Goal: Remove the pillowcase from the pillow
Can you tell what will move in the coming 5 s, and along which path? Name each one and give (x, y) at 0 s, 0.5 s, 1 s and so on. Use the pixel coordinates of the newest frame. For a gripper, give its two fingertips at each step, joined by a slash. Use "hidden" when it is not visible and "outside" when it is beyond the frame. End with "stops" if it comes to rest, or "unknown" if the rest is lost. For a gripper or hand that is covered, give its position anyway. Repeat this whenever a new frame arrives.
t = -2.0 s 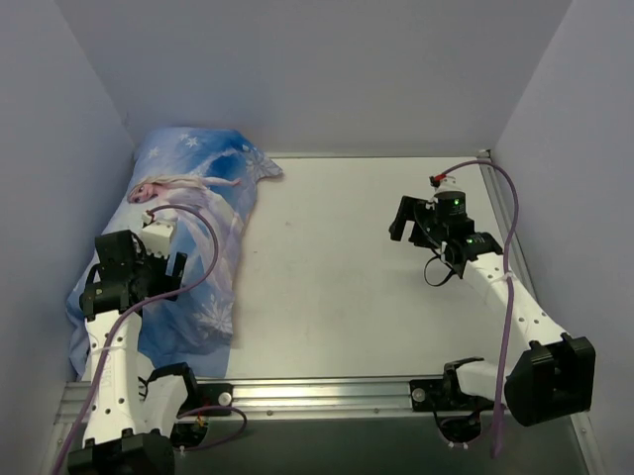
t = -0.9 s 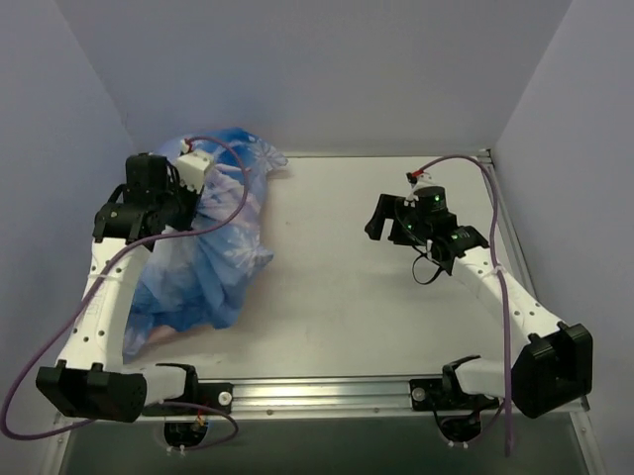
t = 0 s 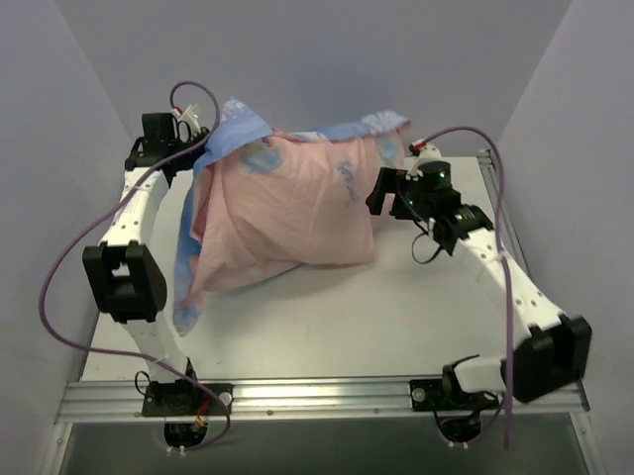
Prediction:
pink and blue pillowcase: (282, 203) (260, 201) (252, 210) (234, 230) (230, 234) (231, 231) (235, 229) (234, 228) (231, 229) (233, 234) (230, 235)
white pillow: hidden (260, 193) (254, 201) (232, 224) (227, 227) (231, 223) (238, 220) (236, 219) (232, 219) (231, 223) (228, 225)
robot's left gripper: (242, 166)/(242, 166) (206, 205)/(207, 204) (151, 154)/(176, 150) (205, 159)/(234, 172) (267, 216)/(273, 222) (270, 218)/(270, 218) (264, 219)/(266, 220) (309, 191)/(325, 221) (316, 221)/(317, 223) (310, 237)/(310, 237) (294, 229)/(294, 229)
robot's right gripper: (368, 200)/(399, 202) (350, 173)/(376, 176) (337, 169)/(337, 169) (308, 233)/(308, 233) (321, 220)/(342, 221) (324, 207)/(328, 208) (363, 225)/(363, 225) (339, 234)/(339, 234) (344, 231)/(344, 231) (348, 190)/(348, 190) (346, 213)/(346, 213)

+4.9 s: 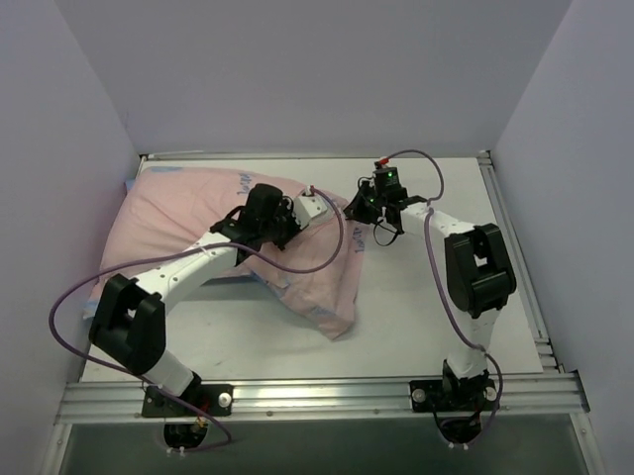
pink and blue pillowcase: (230, 236) (228, 234) (228, 235) (210, 230) (208, 226) (203, 228) (198, 229) (196, 247) (196, 253) stops
white pillow: (228, 226) (226, 220) (224, 220) (210, 214) (208, 213) (205, 214) (205, 216) (210, 220) (212, 229) stops
robot's left gripper: (296, 230)/(296, 230) (273, 209)/(273, 209) (271, 199)/(271, 200) (269, 193)/(269, 193) (273, 191)/(273, 191) (270, 187)/(270, 187) (259, 172)/(260, 172) (240, 155)/(240, 155) (250, 169)/(250, 169) (257, 170)/(257, 170) (261, 171)/(261, 171)
robot's right gripper: (345, 213)/(345, 213) (346, 222)/(346, 222) (348, 212)/(364, 217) (342, 196)/(368, 201) (301, 216)/(325, 220) (295, 222)/(296, 222) (323, 248)/(323, 248) (324, 254)/(324, 254) (334, 242)/(352, 241) (321, 187)/(346, 184) (289, 208)/(313, 201)

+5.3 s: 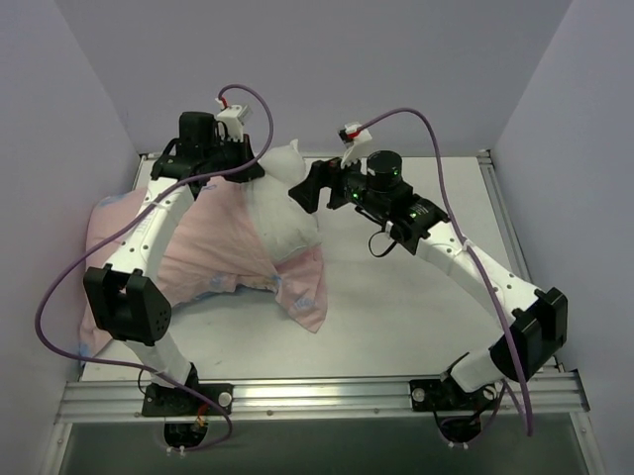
pink and blue pillowcase: (192, 253) (193, 254) (198, 253) (205, 244) (220, 233) (219, 237) (208, 246) (229, 245) (231, 250) (223, 246) (230, 242)
white pillow: (209, 234) (209, 237) (213, 238) (220, 232) (241, 223) (247, 230) (245, 244) (266, 244) (272, 249) (272, 245) (281, 240)
robot's left gripper: (263, 172)/(264, 172) (265, 186)/(265, 186) (210, 195)/(238, 210) (116, 303)/(153, 312) (120, 292)/(120, 292) (116, 273)/(116, 273) (109, 238)/(109, 238) (113, 212)/(151, 220) (286, 212)/(306, 238) (300, 223)/(311, 236) (295, 217)/(295, 217)
robot's right gripper: (288, 193)/(315, 181) (271, 232)/(278, 228) (286, 230)/(287, 229) (296, 219)/(297, 219) (323, 212)/(324, 212) (419, 198)/(420, 198) (404, 182)/(418, 185) (309, 250)/(331, 240) (340, 224)/(366, 219) (340, 224)/(365, 222) (342, 228)/(343, 228)

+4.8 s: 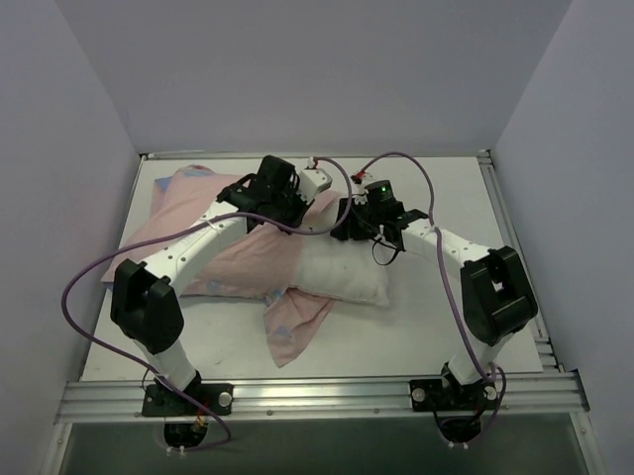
pink and blue pillowcase: (223, 243) (240, 240) (234, 247) (269, 249) (270, 249) (270, 246) (268, 228) (264, 190) (164, 212) (163, 218) (177, 216)
white pillow: (271, 242) (295, 238) (287, 238) (310, 241) (310, 241) (312, 239) (311, 228) (317, 203) (215, 226) (209, 230) (229, 229)
robot's left gripper: (299, 223)/(300, 225) (250, 189)/(250, 189) (221, 198)/(232, 204) (136, 223)/(164, 238) (155, 298)/(177, 319) (175, 282)/(175, 282) (164, 223)/(164, 223) (121, 142)/(121, 142) (44, 107)/(44, 107) (60, 109)/(60, 109) (61, 110)/(61, 110)
robot's right gripper: (333, 233)/(344, 232) (371, 222)/(372, 222) (381, 219)/(382, 219) (395, 219)/(396, 220) (394, 219)/(395, 219) (393, 199)/(415, 203) (369, 208)/(369, 208) (396, 207)/(396, 207) (465, 236)/(465, 236) (351, 194)/(378, 183) (265, 275)/(285, 245)

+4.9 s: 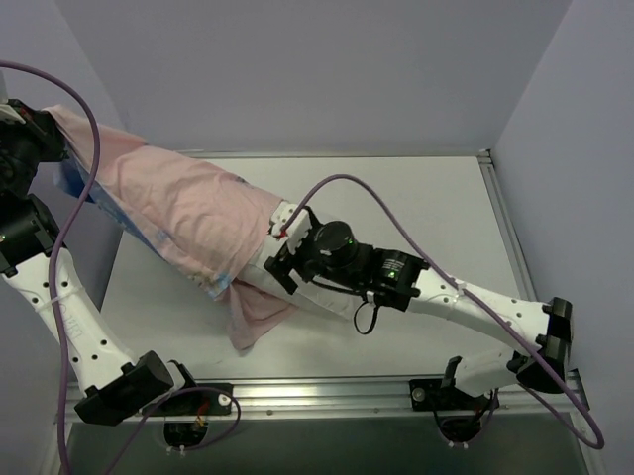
pink and blue pillowcase: (174, 218) (183, 213) (225, 179) (252, 171) (262, 190) (263, 228) (260, 229) (256, 229) (245, 234) (244, 240) (246, 243)
white pillow: (226, 230) (238, 226) (285, 194) (316, 178) (327, 193) (315, 234) (322, 237) (322, 238) (322, 241) (319, 250) (317, 253)
robot's left gripper: (61, 109)/(61, 109) (65, 112)/(65, 112) (71, 120)/(71, 120) (85, 127)/(85, 127) (135, 165)/(135, 165) (156, 223)/(186, 233) (303, 214)/(320, 238) (319, 208)/(324, 213) (269, 169)/(269, 169) (272, 188)/(272, 188) (275, 188)/(275, 188)
robot's right gripper: (269, 267)/(289, 238) (269, 270)/(284, 249) (339, 211)/(341, 211) (392, 191)/(394, 191) (413, 208)/(415, 208) (348, 266)/(349, 266) (339, 277)/(341, 277) (342, 280)/(343, 280) (343, 285)/(344, 285) (334, 236)/(362, 232) (329, 240)/(357, 233)

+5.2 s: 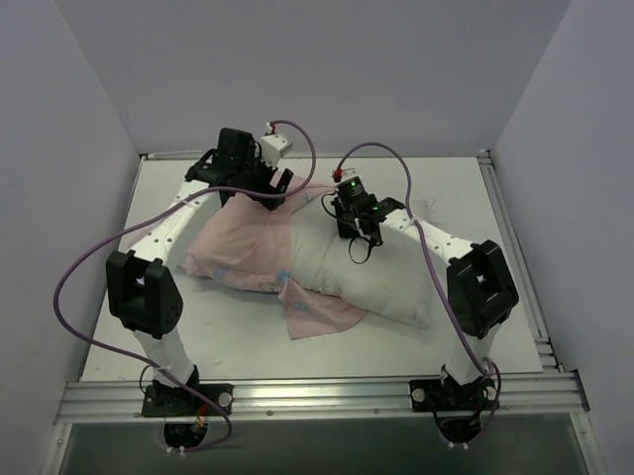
pink and blue pillowcase: (250, 242) (250, 234) (253, 233) (264, 226) (269, 207) (255, 199) (305, 194) (380, 188) (341, 178) (332, 178) (332, 178)
white pillow: (317, 253) (315, 246) (318, 246) (332, 238) (349, 224) (342, 221) (383, 214) (440, 207) (391, 216) (381, 218) (381, 218)
robot's left gripper: (260, 182)/(284, 200) (144, 243)/(175, 252) (165, 240)/(192, 252) (174, 231)/(174, 231) (161, 192)/(161, 192) (123, 160)/(123, 160) (108, 161)/(108, 161) (23, 140)/(23, 140) (238, 205)/(258, 225) (284, 253)/(304, 266) (313, 230)/(321, 233)
robot's right gripper: (342, 231)/(343, 231) (344, 226)/(345, 226) (346, 224)/(347, 224) (376, 212)/(378, 212) (392, 201)/(394, 201) (404, 192)/(406, 192) (402, 196)/(404, 196) (492, 191)/(493, 192) (407, 204)/(409, 204) (389, 209)/(390, 209) (379, 207)/(401, 208)

